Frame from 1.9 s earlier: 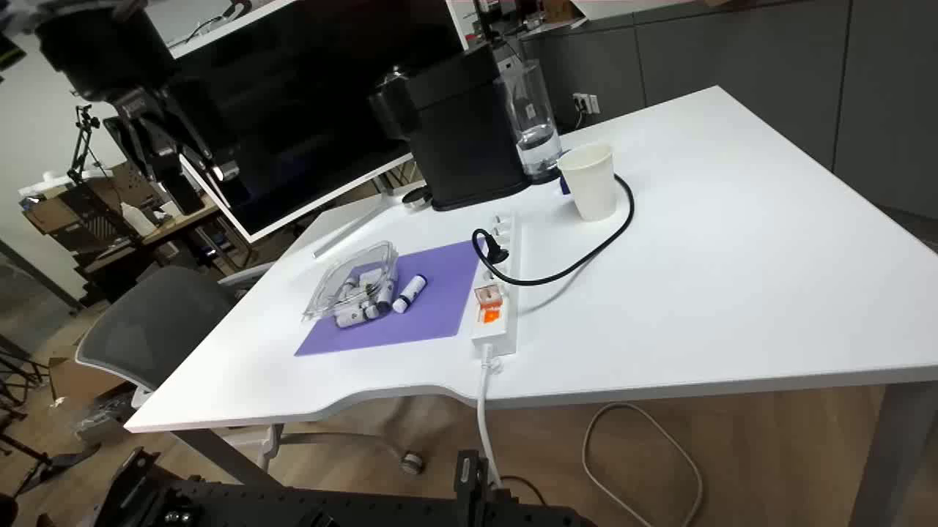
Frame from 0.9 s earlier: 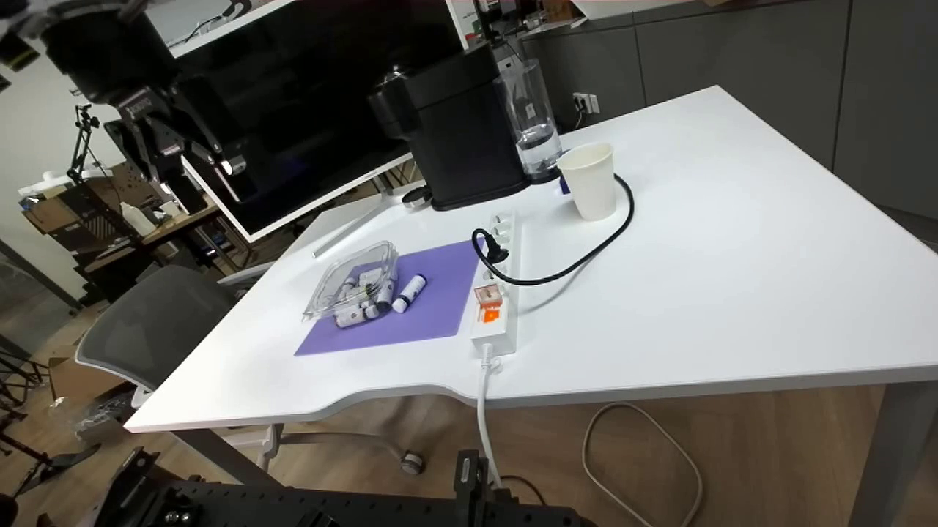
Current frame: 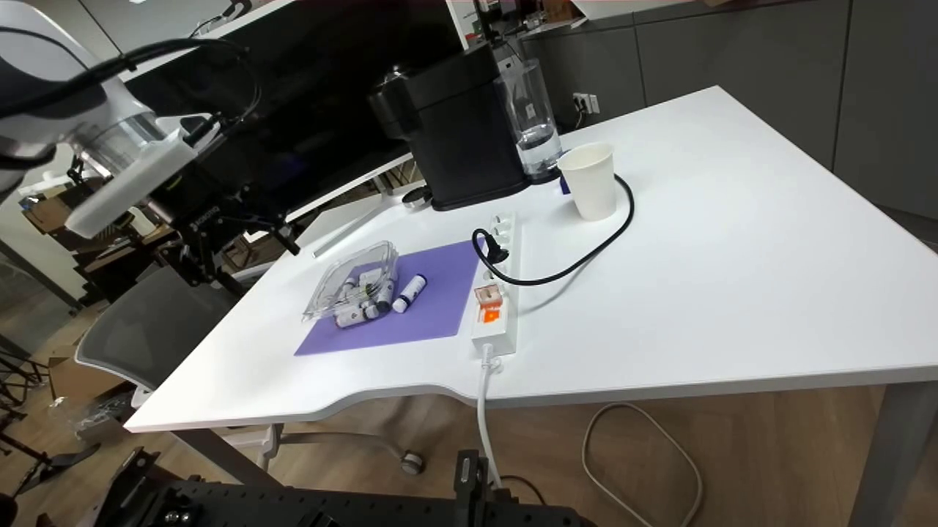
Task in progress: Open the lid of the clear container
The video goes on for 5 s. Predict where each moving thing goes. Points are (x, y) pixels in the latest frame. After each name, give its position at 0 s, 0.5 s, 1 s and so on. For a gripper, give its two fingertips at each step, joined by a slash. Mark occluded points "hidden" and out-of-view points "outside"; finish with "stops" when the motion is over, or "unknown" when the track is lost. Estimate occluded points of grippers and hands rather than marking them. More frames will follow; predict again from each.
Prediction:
gripper: (296, 252)/(247, 291) (313, 279)/(269, 320) (315, 282)/(272, 323) (311, 277)/(272, 320) (325, 265)/(292, 309) (332, 285)/(301, 328) (331, 291)/(301, 333) (321, 288)/(290, 329) (315, 279)/(283, 320) (319, 273)/(287, 314) (330, 266)/(299, 308)

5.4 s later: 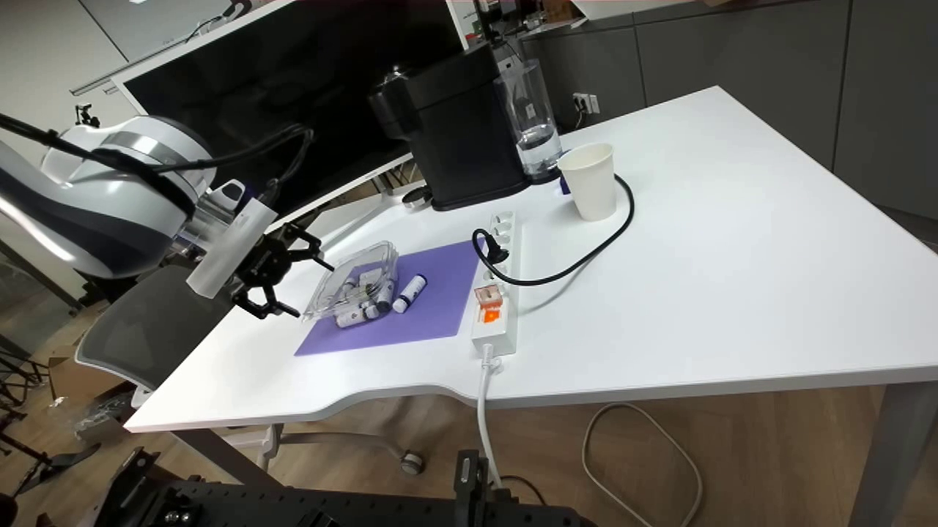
clear plastic container lid: (352, 277) (352, 277) (352, 277) (352, 277) (352, 274) (352, 267) (353, 254) (357, 246) (361, 236) (424, 245) (439, 251)
gripper: (329, 270)/(299, 312) (331, 278)/(300, 320) (331, 280)/(299, 321) (331, 273)/(301, 314) (335, 271)/(305, 312) (338, 263)/(308, 304) (350, 247)/(321, 288) (357, 234)/(329, 276) (361, 188)/(335, 233) (376, 139)/(350, 188) (400, 136)/(369, 183)

